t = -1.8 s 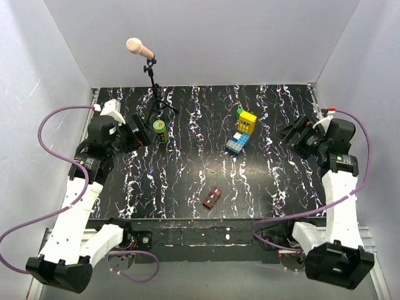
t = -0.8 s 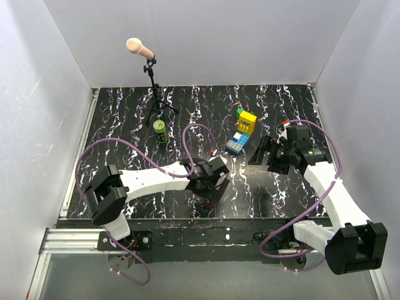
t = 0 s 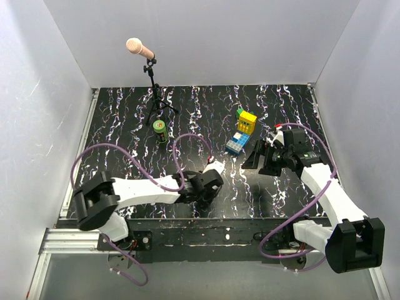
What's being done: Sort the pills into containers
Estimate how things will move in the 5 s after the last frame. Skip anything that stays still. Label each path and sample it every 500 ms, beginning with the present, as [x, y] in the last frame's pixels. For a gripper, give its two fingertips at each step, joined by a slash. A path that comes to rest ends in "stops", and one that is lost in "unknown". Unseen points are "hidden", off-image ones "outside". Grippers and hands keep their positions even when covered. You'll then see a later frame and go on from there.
dark red pill organizer: hidden hidden hidden hidden [224, 163] [229, 153] [232, 148] [231, 150] [225, 152] [206, 157] [194, 164]
robot's left gripper: [201, 194]/[209, 198] [209, 187]/[216, 192] [212, 190]/[219, 195] [203, 183]/[224, 195] [196, 157]/[211, 152] [221, 153]/[226, 147] [228, 153]/[230, 150] [230, 151]/[232, 149] [227, 154]/[229, 153] [202, 157]/[204, 155] [193, 167]/[195, 165]
robot's right gripper: [242, 166]/[257, 172] [226, 175]/[233, 178] [219, 182]/[222, 184] [219, 182]/[220, 182] [230, 162]/[231, 163] [237, 147]/[237, 149] [237, 146]/[238, 148] [238, 147]/[238, 149] [237, 142]/[245, 150] [238, 158]/[250, 157] [220, 177]/[228, 164]

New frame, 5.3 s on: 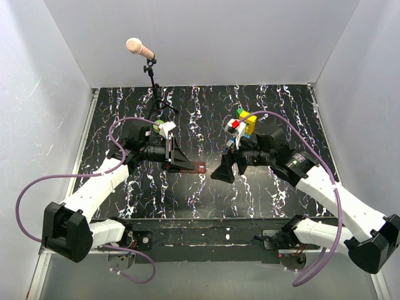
dark red pill organizer: [193, 167] [193, 168] [193, 170] [195, 175] [195, 173] [196, 173] [196, 175] [201, 171] [205, 168] [208, 169] [209, 167]
robot's left gripper: [192, 169]/[194, 167] [192, 170]/[194, 167] [192, 171]/[194, 169] [195, 176]/[197, 175] [195, 174]/[197, 173] [197, 175]/[198, 174] [195, 172]/[202, 169] [197, 170]/[203, 167] [202, 169]/[205, 168] [206, 169]/[207, 168] [206, 166]/[208, 165]
robot's right gripper: [211, 175]/[220, 161] [207, 173]/[215, 159] [202, 176]/[209, 162] [196, 176]/[203, 166] [203, 172]/[204, 169] [201, 171]/[201, 171] [202, 173]/[202, 173] [208, 169]/[209, 170] [211, 168]/[211, 168] stops

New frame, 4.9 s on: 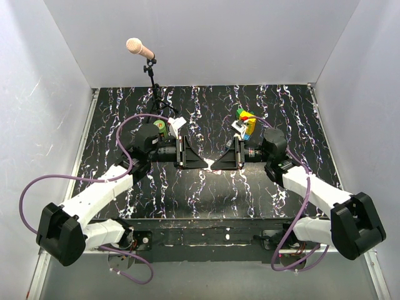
dark red pill organizer: [209, 167] [208, 170] [209, 174] [211, 178] stops
robot's left gripper: [206, 166]/[208, 165] [192, 157]/[205, 159] [193, 161]/[203, 182] [200, 162]/[205, 189] [200, 163]/[203, 184] [202, 168]/[204, 182] [202, 172]/[203, 183] [202, 175]/[203, 186] [202, 177]/[204, 188] [204, 165]/[208, 189] [198, 163]/[202, 188]
robot's right gripper: [211, 167]/[211, 167] [211, 171]/[211, 171] [214, 178]/[214, 179] stops

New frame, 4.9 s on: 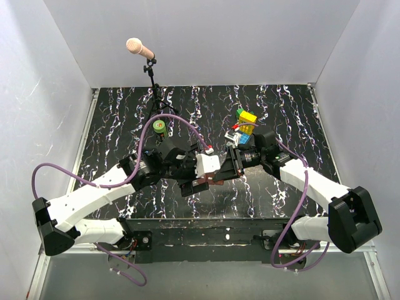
dark red pill organizer: [211, 179] [211, 178] [211, 178] [211, 178] [211, 178] [211, 176] [212, 170] [218, 162] stops
robot's left gripper: [198, 164]/[202, 188] [198, 158]/[203, 182] [197, 153]/[202, 171] [198, 149]/[205, 166] [199, 149]/[206, 166] [194, 140]/[207, 162] [179, 136]/[198, 143] [195, 152]/[204, 149] [205, 151]/[210, 147] [213, 155]/[216, 153] [215, 155]/[216, 154]
robot's right gripper: [213, 179]/[214, 179] [213, 179]/[214, 179] [213, 177]/[214, 178] [213, 178]/[214, 179] [213, 179]/[214, 180] [213, 178]/[214, 178] [214, 173]/[215, 173] [221, 163]/[222, 164] stops

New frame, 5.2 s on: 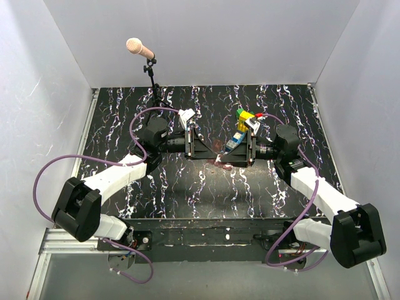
dark red pill organizer: [220, 160] [222, 166] [224, 170] [224, 171] [224, 174] [221, 178] [217, 182] [221, 182] [226, 181] [229, 180] [229, 182]
robot's left gripper: [215, 156]/[216, 156] [217, 162]/[218, 161] [219, 167]/[220, 166] [220, 168]/[222, 167] [209, 164]/[217, 163] [189, 147]/[204, 148] [187, 146]/[201, 148] [186, 146]/[200, 150] [187, 148]/[200, 151] stops
robot's right gripper: [222, 158]/[222, 162] [222, 154]/[224, 155] [219, 158]/[219, 158] [218, 158]/[218, 158] [218, 161]/[218, 161] [217, 169]/[217, 169] [215, 171]/[215, 171] [222, 173]/[222, 173] [228, 170]/[228, 170] [232, 170]/[232, 170] [231, 168]/[237, 173]

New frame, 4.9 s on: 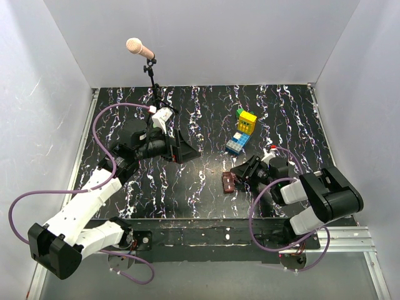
green pill bottle: hidden hidden hidden [161, 131] [161, 131] hidden hidden hidden hidden [175, 132] [182, 141]
robot's left gripper: [187, 150]/[200, 153] [184, 150]/[199, 152] [173, 153]/[192, 152] [147, 157]/[170, 154] [136, 156]/[159, 152] [149, 146]/[170, 142] [153, 141]/[172, 138] [158, 134]/[168, 133] [162, 135]/[171, 135] [173, 135]/[182, 138] [188, 149]/[191, 155]
robot's right gripper: [231, 169]/[236, 173] [237, 166]/[249, 171] [241, 170]/[255, 175] [241, 160]/[257, 164] [232, 150]/[250, 151] [228, 150]/[246, 151] [229, 150]/[246, 151] [228, 152]/[245, 153] [226, 154]/[243, 154] [220, 160]/[233, 155] [216, 165]/[220, 158]

